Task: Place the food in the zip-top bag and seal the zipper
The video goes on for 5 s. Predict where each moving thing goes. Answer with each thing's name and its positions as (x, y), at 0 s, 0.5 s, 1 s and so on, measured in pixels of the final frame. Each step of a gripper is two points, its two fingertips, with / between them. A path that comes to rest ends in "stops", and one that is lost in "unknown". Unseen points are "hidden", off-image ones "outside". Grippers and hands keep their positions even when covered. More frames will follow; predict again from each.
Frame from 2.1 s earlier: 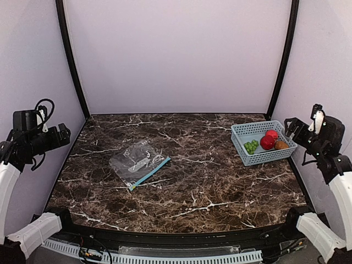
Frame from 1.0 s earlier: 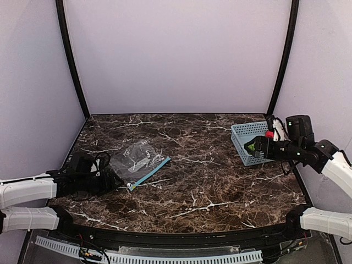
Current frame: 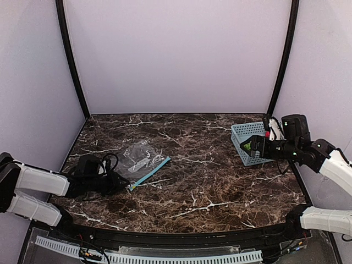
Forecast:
clear zip-top bag with blue zipper: (139, 164) (139, 164) (139, 159) (142, 159) (145, 161) (153, 162) (162, 163) (166, 167) (169, 173) (167, 173) (164, 172)
left gripper: (130, 182)/(129, 185) (130, 181)/(129, 184) (132, 172)/(131, 174) (141, 163)/(140, 164) (151, 154)/(151, 155) (158, 151)/(158, 153) (165, 150)/(165, 151) (168, 151)/(168, 152) (170, 154)/(170, 156) (169, 156)/(169, 158) (166, 159)/(166, 160)
right gripper: (240, 145)/(243, 148) (240, 145)/(243, 148) (239, 144)/(242, 148) (220, 147)/(222, 151) (196, 150)/(197, 155) (184, 150)/(186, 158) (175, 150)/(179, 160) (171, 151)/(176, 160) (171, 150)/(175, 159) (176, 152)/(176, 160) (183, 154)/(176, 163)

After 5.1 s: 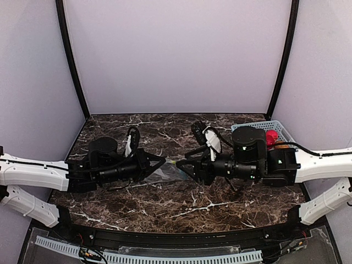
clear zip-top bag with blue zipper: (163, 172) (163, 172) (163, 173) (163, 175) (161, 176) (158, 186) (158, 194) (159, 197) (157, 194) (157, 189) (157, 186)
left gripper: (166, 160)/(166, 161) (166, 161)/(166, 163) (167, 162)/(167, 164) (168, 162)/(168, 164) (162, 145)/(162, 149) (162, 150)/(165, 161) (168, 165)/(171, 173) (173, 173)/(173, 176) (173, 169)/(172, 172) (173, 165)/(172, 167) (171, 160)/(170, 162)
right gripper: (185, 155)/(176, 164) (181, 161)/(176, 170) (176, 163)/(173, 171) (172, 163)/(171, 168) (174, 164)/(174, 167) (174, 171)/(174, 173) (174, 177)/(174, 179) (175, 179)/(175, 181) (175, 175)/(175, 177) stops

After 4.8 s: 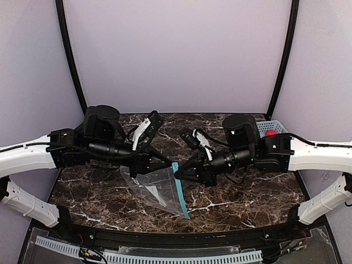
clear zip-top bag with blue zipper: (156, 189) (160, 189) (165, 196) (168, 198) (168, 202) (165, 201) (167, 200) (167, 199) (167, 199) (166, 197) (165, 194)
left gripper: (172, 163)/(172, 165) (166, 149)/(166, 151) (163, 143)/(163, 147) (169, 161)/(170, 171) (178, 175)/(179, 181) (180, 175)/(179, 178) (178, 170)/(177, 173) (178, 169)/(178, 172) (178, 169)/(178, 171) (177, 167)/(176, 169) (172, 161)/(171, 164)
right gripper: (174, 174)/(174, 176) (177, 177)/(177, 180) (181, 186)/(181, 188) (181, 186)/(181, 189) (180, 187)/(180, 189) (182, 185)/(181, 190) (186, 180)/(182, 190) (189, 172)/(186, 181) (182, 179)/(181, 182) (182, 182)/(182, 184) (184, 188)/(184, 190)

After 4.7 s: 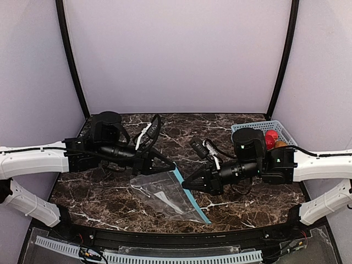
clear zip-top bag with blue zipper: (167, 197) (163, 191) (160, 186) (156, 180) (155, 180) (156, 181) (156, 182) (155, 184) (155, 183) (154, 182) (157, 178)
left gripper: (175, 166)/(175, 168) (168, 158)/(168, 160) (161, 150)/(161, 152) (155, 143)/(154, 145) (156, 154)/(155, 156) (158, 160)/(157, 163) stops
right gripper: (182, 184)/(182, 186) (186, 191)/(187, 193) (191, 199)/(191, 201) (196, 203)/(195, 208) (194, 193)/(194, 199) (186, 184)/(188, 189) (183, 186)/(185, 190) (181, 192)/(184, 196) (176, 194)/(178, 197) (173, 189)/(174, 192) (172, 183)/(173, 186)

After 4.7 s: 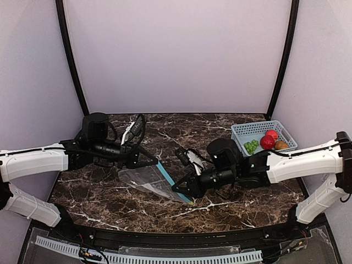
clear zip-top bag with blue zipper: (154, 181) (158, 176) (162, 170) (165, 167) (167, 166) (169, 166) (168, 166) (167, 166) stops
left gripper: (158, 161)/(157, 163) (157, 161)/(157, 163) (156, 161)/(156, 164) (162, 161)/(162, 163) (166, 161)/(166, 163) (166, 162)/(166, 164) (165, 162)/(165, 164) stops
right gripper: (172, 187)/(173, 190) (172, 181)/(173, 183) (172, 174)/(173, 176) (172, 171)/(173, 173) (170, 170)/(171, 172) (170, 170)/(171, 172) (179, 173)/(179, 176) (183, 181)/(184, 184) (183, 186)/(184, 190) stops

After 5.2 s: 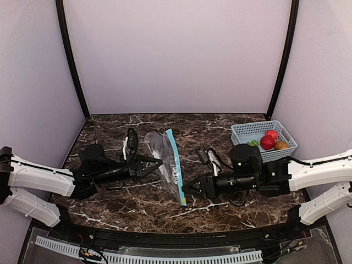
clear zip-top bag with blue zipper: (165, 164) (164, 165) (164, 166) (164, 166) (166, 167) (168, 174) (172, 183) (174, 188) (174, 189) (172, 188) (170, 188)
left gripper: (162, 161)/(162, 163) (162, 162)/(162, 164) (161, 163)/(161, 164) (161, 163)/(161, 165) (162, 164)/(162, 165) (164, 168)/(164, 169) (164, 173)/(164, 175) (164, 178)/(164, 180) stops
right gripper: (182, 187)/(183, 190) (182, 188)/(183, 192) (183, 190)/(184, 193) (182, 189)/(183, 192) (179, 185)/(180, 190) (170, 179)/(171, 183) (163, 175)/(163, 178) (162, 175)/(163, 178) (164, 174)/(165, 177) (167, 166)/(168, 168) (174, 165)/(175, 168)

